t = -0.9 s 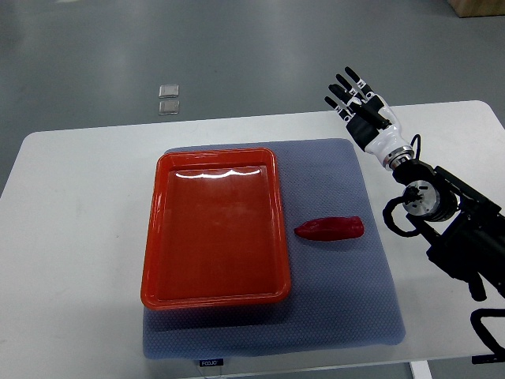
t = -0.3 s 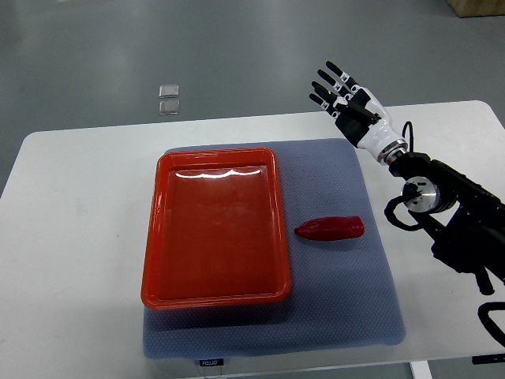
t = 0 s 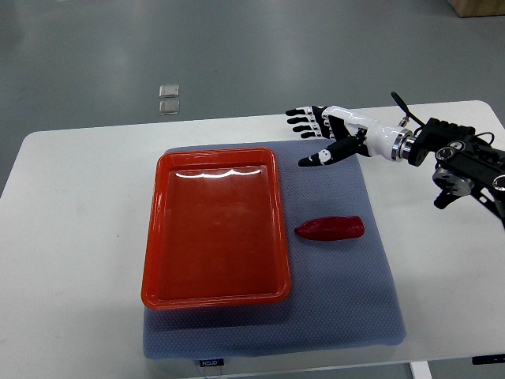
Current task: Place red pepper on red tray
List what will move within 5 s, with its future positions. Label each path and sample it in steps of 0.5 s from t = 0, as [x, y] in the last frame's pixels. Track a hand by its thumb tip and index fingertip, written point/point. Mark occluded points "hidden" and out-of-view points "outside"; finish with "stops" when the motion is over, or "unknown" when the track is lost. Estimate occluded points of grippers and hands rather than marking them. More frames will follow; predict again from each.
red pepper: [330, 229] [330, 229] [330, 229] [330, 229] [330, 229] [330, 232] [335, 210] [310, 201] [263, 212] [217, 223] [213, 231]
black and white robot hand: [300, 163]/[286, 113] [376, 213]/[333, 171] [346, 226]/[305, 180] [342, 234]/[307, 197] [338, 242]/[309, 214] [339, 241]/[316, 221] [342, 217]/[322, 201] [316, 208]/[297, 193] [269, 218]/[250, 203] [222, 229]/[204, 214] [222, 236]/[199, 216]

